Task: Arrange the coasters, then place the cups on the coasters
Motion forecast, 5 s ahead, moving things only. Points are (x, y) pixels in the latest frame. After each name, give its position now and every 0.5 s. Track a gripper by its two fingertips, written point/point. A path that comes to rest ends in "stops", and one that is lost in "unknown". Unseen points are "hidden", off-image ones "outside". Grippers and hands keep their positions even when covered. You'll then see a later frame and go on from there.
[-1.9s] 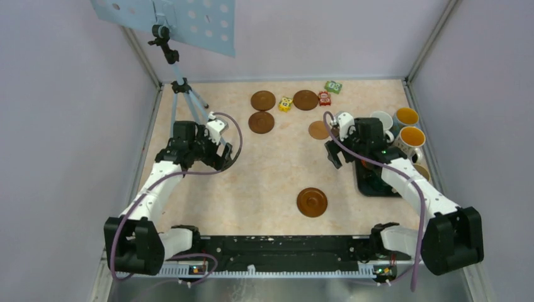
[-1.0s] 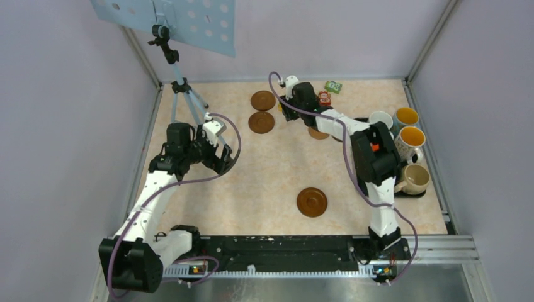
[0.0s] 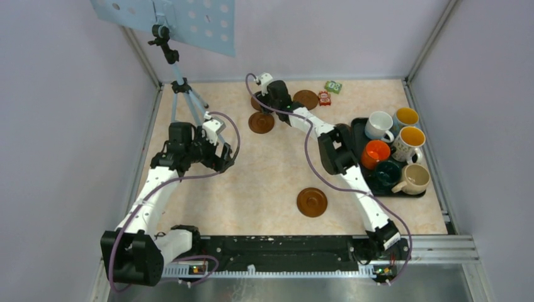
brown wooden coaster: (263, 101) (263, 101) (264, 104) (267, 117) (273, 127) (277, 129) stops
brown wooden coaster: (261, 123) (261, 123) (261, 124) (260, 137) (258, 146) stops
brown wooden coaster: (305, 100) (305, 100) (305, 100) (305, 100) (305, 100) (305, 100) (305, 100) (305, 100) (306, 102) (310, 119) (311, 123)
light wooden coaster: hidden hidden (320, 130) (320, 130) (320, 130) (320, 130) (320, 130) (320, 130) (320, 131) (321, 138) (323, 142)
robot's right gripper: (260, 106)/(268, 101) (263, 105)/(269, 100) (263, 109)/(267, 106) (267, 122)/(270, 120) (277, 134)/(280, 131) (296, 108)/(301, 105) (302, 100)/(306, 99) (305, 102)/(308, 100) (305, 101)/(308, 100) (310, 120)/(312, 119) (311, 126)/(313, 125)

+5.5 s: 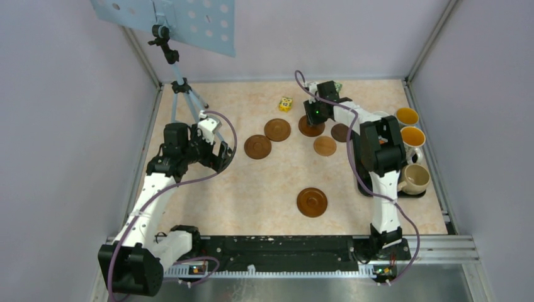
robot's right gripper: (307, 123)/(311, 122) (285, 127)/(291, 123) (290, 131)/(296, 128) (303, 127)/(308, 124) (301, 126)/(307, 123) (280, 121)/(290, 115) (280, 127)/(289, 122) (282, 121)/(287, 118) (283, 122)/(292, 117) (324, 110)/(328, 108) (339, 116)/(340, 116)

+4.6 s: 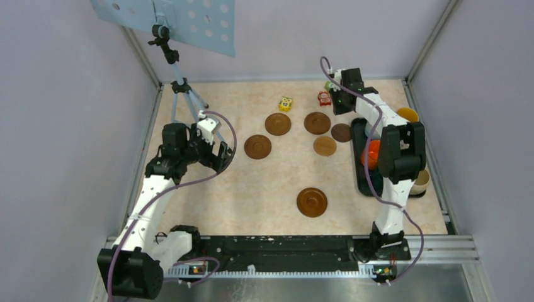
light wooden coaster: (325, 146) (325, 146) (323, 147) (320, 150) (315, 151) (313, 154) (295, 172) (286, 180) stops
dark walnut coaster: (341, 133) (341, 133) (342, 138) (343, 150) (344, 158) stops
brown wooden coaster: (312, 202) (312, 202) (312, 202) (312, 202) (312, 202) (312, 202) (312, 202) (312, 202) (312, 202) (311, 202) (312, 190)
robot's right gripper: (334, 112)/(337, 111) (342, 116)/(342, 116) (343, 121)/(343, 121) (334, 144)/(334, 144) (323, 163)/(327, 161) (317, 149)/(325, 146) (299, 159)/(302, 157) (294, 171)/(301, 164) (311, 191)/(317, 184) (312, 195)/(316, 186) (310, 184)/(314, 178)

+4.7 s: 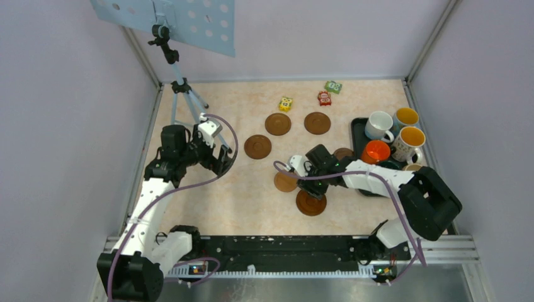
brown wooden coaster: (258, 147) (258, 147) (258, 147) (258, 147) (260, 149) (264, 150) (267, 152) (269, 153) (275, 151) stops
dark walnut coaster: (344, 158) (344, 158) (344, 158) (344, 158) (344, 158) (344, 160) (343, 165) (343, 170) (336, 178) (332, 181) (332, 182)
brown wooden coaster: (311, 201) (313, 179) (315, 161) (317, 153) stops
robot's left gripper: (216, 146)/(233, 160) (220, 149)/(235, 164) (236, 142)/(248, 154) (243, 141)/(255, 152) (246, 146)/(256, 153) (251, 146)/(259, 152) (255, 145)/(262, 151) (260, 145)/(266, 150) (269, 142)/(274, 146) (270, 142)/(277, 148) (268, 147)/(273, 152)
robot's right gripper: (311, 194)/(314, 186) (313, 169)/(318, 164) (319, 155)/(324, 151) (322, 147)/(327, 144) (325, 145)/(333, 138) (336, 155)/(342, 151) (339, 169)/(344, 165) (339, 180)/(341, 177) (331, 191)/(333, 187) (325, 190)/(328, 184) (335, 174)/(340, 168)

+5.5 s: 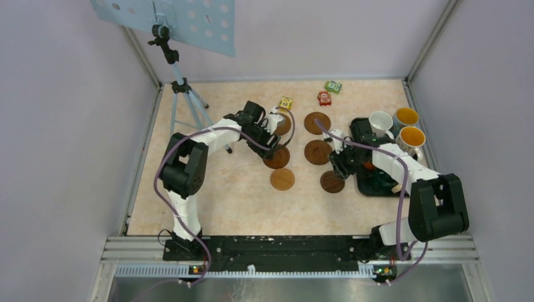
light wooden coaster: (282, 179) (282, 179) hidden hidden hidden hidden (274, 190) stops
dark walnut coaster: (332, 182) (332, 182) (329, 183) (326, 185) (321, 186) stops
robot's left gripper: (263, 150)/(273, 159) (275, 169)/(281, 180) (278, 179)/(280, 190) (278, 191)/(278, 200) (275, 198)/(275, 208) (278, 198)/(278, 208) (282, 181)/(284, 201) (273, 163)/(280, 183) (274, 163)/(280, 183) (273, 157)/(280, 178) (271, 156)/(279, 176)
robot's right gripper: (336, 176)/(342, 171) (338, 180)/(343, 175) (336, 181)/(340, 177) (329, 180)/(332, 176) (323, 179)/(326, 176) (323, 180)/(326, 177) (323, 168)/(333, 158) (379, 141)/(394, 136) (409, 156)/(426, 153) (412, 155)/(423, 154) (413, 152)/(424, 150)

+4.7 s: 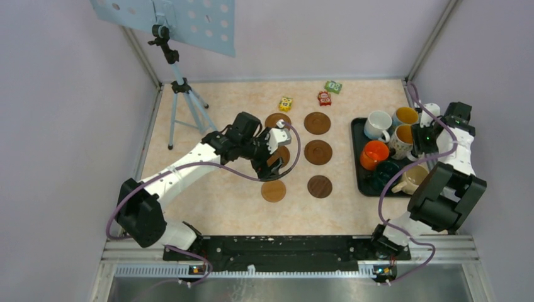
patterned white mug with orange interior: (403, 141) (401, 141) (401, 141) (401, 141) (399, 140) (406, 141) (411, 127) (369, 107) (326, 98) (298, 100) (281, 107)
robot's left gripper: (272, 156)/(280, 177) (271, 156)/(279, 176) (271, 156)/(279, 176) (271, 156)/(278, 176) (271, 156)/(278, 175) (270, 156)/(278, 175) (268, 154)/(277, 172) (265, 147)/(275, 165) (257, 140)/(268, 159) (248, 134)/(261, 152) (247, 133)/(260, 151)
robot's right gripper: (414, 152)/(424, 150) (411, 157)/(423, 153) (411, 154)/(423, 147) (406, 157)/(415, 151) (406, 156)/(409, 154) (413, 156)/(416, 154) (415, 145)/(419, 143) (388, 114)/(392, 113) (321, 113)/(325, 111) (295, 113)/(299, 112) (282, 122)/(285, 121)

